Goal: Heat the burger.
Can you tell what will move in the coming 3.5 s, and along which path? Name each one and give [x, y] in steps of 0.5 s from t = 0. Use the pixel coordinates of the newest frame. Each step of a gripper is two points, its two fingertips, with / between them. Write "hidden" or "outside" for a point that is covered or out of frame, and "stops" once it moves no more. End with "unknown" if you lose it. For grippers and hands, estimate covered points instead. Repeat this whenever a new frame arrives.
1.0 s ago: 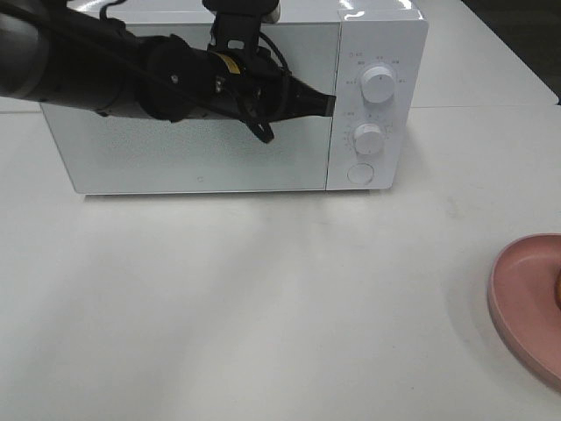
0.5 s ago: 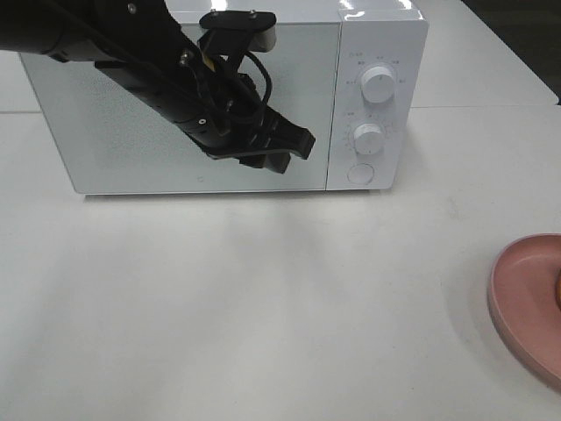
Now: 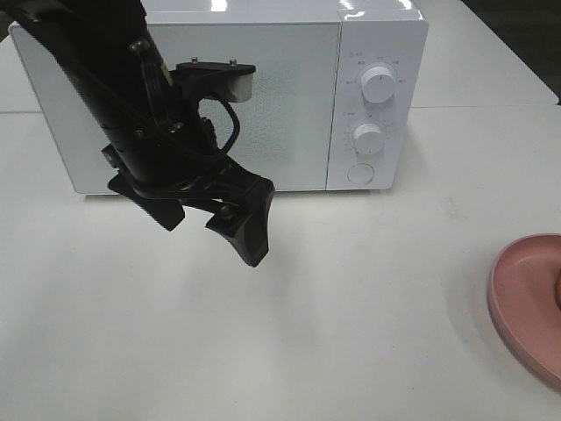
black robot gripper: [254, 265]/[171, 230] [144, 270]/[85, 238] [33, 275]/[0, 246] [0, 318]/[0, 289] outside outside outside outside

